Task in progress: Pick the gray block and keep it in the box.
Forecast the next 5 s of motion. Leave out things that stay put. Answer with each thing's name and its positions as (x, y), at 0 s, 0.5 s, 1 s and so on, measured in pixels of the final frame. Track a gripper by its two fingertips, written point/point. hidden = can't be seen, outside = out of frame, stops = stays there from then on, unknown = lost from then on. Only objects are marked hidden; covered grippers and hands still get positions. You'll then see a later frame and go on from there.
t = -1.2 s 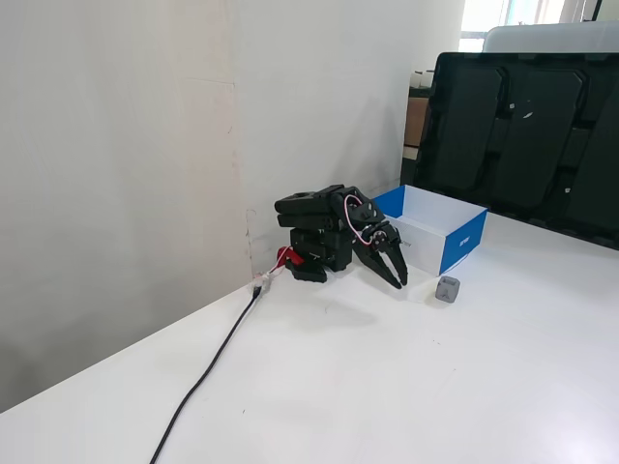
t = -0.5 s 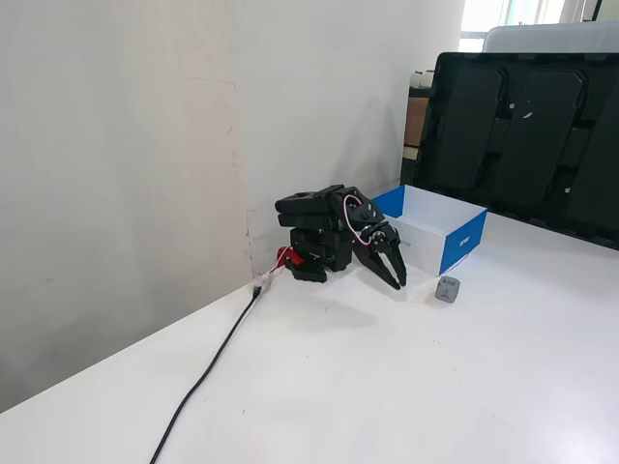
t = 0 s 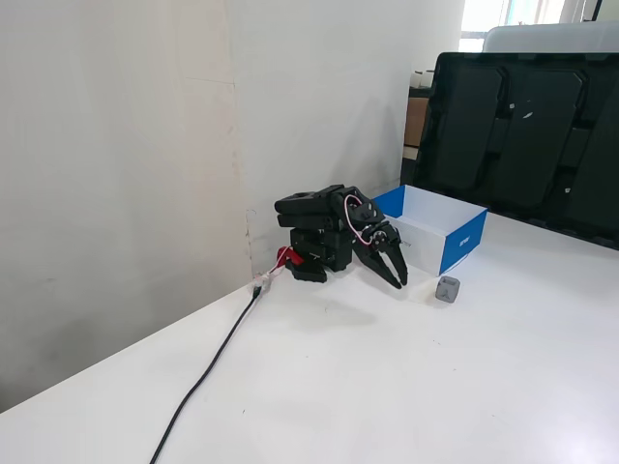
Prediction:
gray block: (447, 289) (447, 289) (447, 289) (447, 289) (447, 289) (445, 286) (447, 254) (440, 191) (432, 173) hidden hidden
black gripper: (400, 288)/(405, 284) (411, 253)/(416, 248) (425, 224)/(438, 213) (434, 241)/(477, 222) (432, 272)/(477, 272) (430, 288)/(462, 295) (435, 259)/(459, 263) (433, 201)/(453, 198) (426, 183)/(443, 179) (437, 184)/(463, 171) (439, 207)/(450, 200)

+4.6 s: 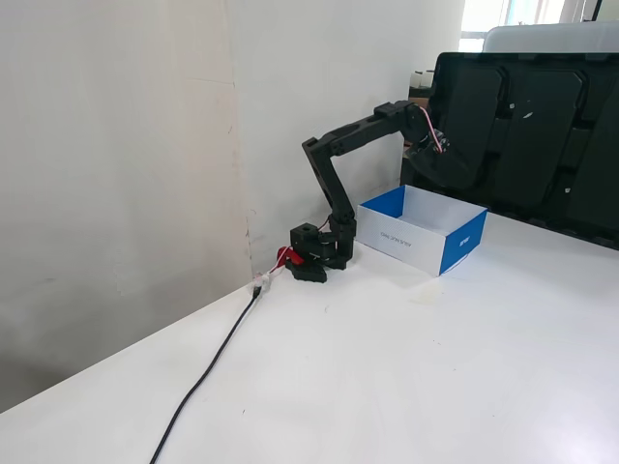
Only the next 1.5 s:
black gripper: (440, 185)/(468, 170) (439, 213)/(446, 208) (413, 252)/(418, 247) (401, 279)/(406, 275)

